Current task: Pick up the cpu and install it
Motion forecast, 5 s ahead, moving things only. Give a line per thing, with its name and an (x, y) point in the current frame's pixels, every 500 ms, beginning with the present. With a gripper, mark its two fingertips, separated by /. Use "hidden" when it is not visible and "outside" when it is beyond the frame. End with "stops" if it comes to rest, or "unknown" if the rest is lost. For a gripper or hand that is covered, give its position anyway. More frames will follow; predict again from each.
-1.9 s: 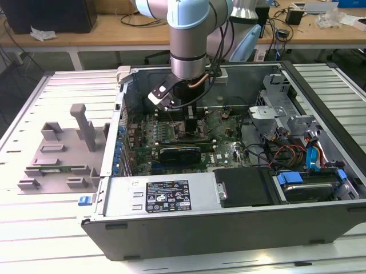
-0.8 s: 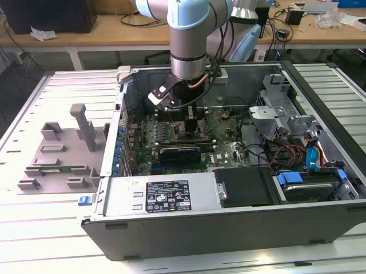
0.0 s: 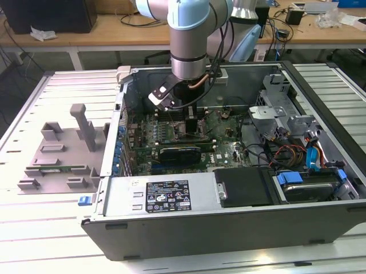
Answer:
gripper: (190, 137)/(188, 124) (190, 137)/(189, 124) (190, 132)/(189, 119) (190, 130)/(189, 117) (190, 129)/(189, 120) (190, 124)/(190, 124) (190, 124)/(190, 124) (190, 123)/(190, 122) (190, 117)/(190, 117) stops

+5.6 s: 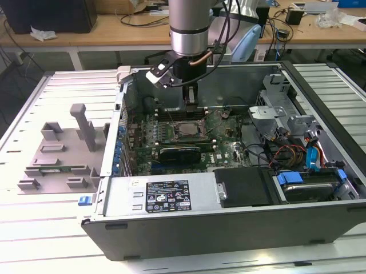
gripper: (190, 117)/(190, 117) (190, 111)/(190, 111) (191, 110)/(191, 110) (199, 110)/(199, 110) (209, 110)/(209, 110) (222, 110)/(222, 110) (226, 110)/(226, 110) (227, 113)/(227, 113) (227, 116)/(227, 116) (225, 119)/(225, 118) (225, 119)/(225, 119)

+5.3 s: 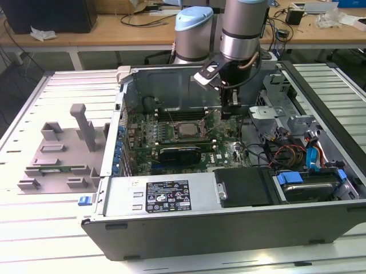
metal CPU socket retention frame: (211, 121) (207, 120) (204, 118) (203, 118) (202, 118) (202, 118) (202, 118) (200, 118) (197, 121) (194, 124) (192, 126)
gripper: (225, 119)/(225, 119) (220, 119)/(220, 119) (216, 119)/(216, 119) (213, 118)/(213, 118) (212, 119)/(212, 118) (211, 119)/(211, 119) (211, 119)/(211, 119) (209, 119)/(209, 119) stops

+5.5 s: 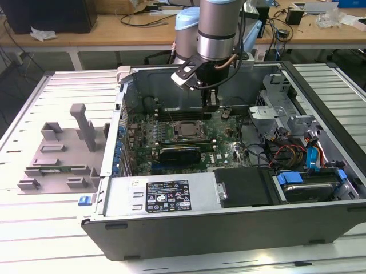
gripper: (206, 119)/(206, 119) (205, 119)/(205, 119) (200, 121)/(200, 121) (196, 124)/(196, 124) (193, 126)/(193, 126) (192, 126)/(192, 126) (191, 128)/(191, 128) (189, 129)/(189, 128) stops

